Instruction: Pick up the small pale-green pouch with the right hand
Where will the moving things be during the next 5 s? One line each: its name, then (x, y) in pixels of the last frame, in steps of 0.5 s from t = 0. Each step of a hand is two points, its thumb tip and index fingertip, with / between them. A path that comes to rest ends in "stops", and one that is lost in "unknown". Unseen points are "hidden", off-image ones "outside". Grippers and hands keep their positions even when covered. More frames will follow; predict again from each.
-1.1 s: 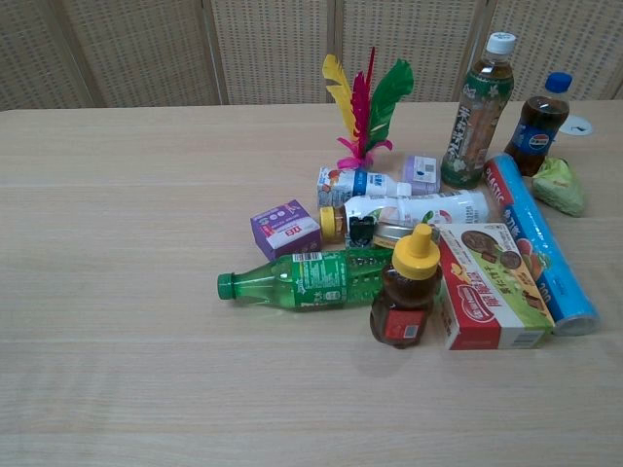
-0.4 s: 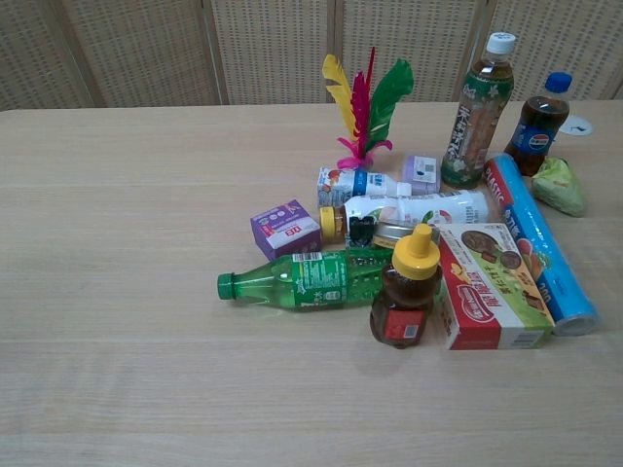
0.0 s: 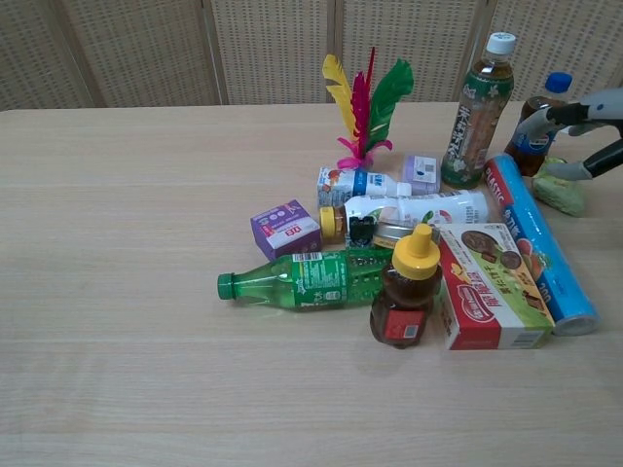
small pale-green pouch: (559, 186) (559, 186) (559, 186) (562, 187) (562, 187) (572, 195) (596, 216) (596, 216) (596, 216) (596, 216) (597, 206)
right five-fingered robot hand: (547, 169)/(517, 133) (524, 169)/(504, 136) (549, 194)/(529, 164) (603, 184)/(588, 149) (589, 177)/(579, 144) (571, 193)/(556, 164) (609, 224)/(587, 190) outside (601, 220)/(589, 174) (579, 225)/(572, 183) (609, 227)/(577, 175)

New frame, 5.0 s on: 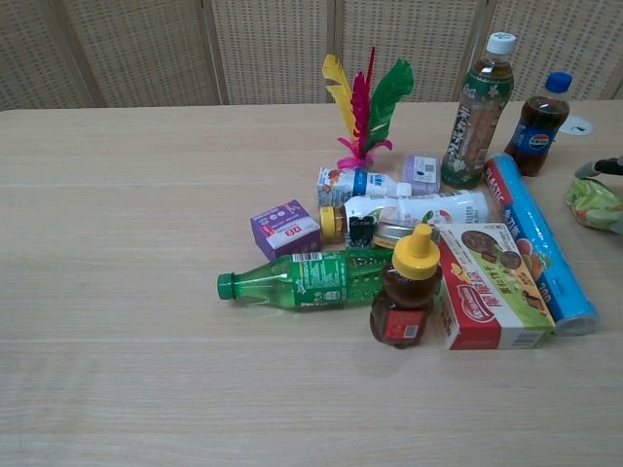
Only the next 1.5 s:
small pale-green pouch: (597, 206) (604, 218) (603, 157) (609, 23)
right five-fingered robot hand: (609, 227)/(577, 175) (621, 226)/(591, 195) (621, 165)/(594, 132) outside

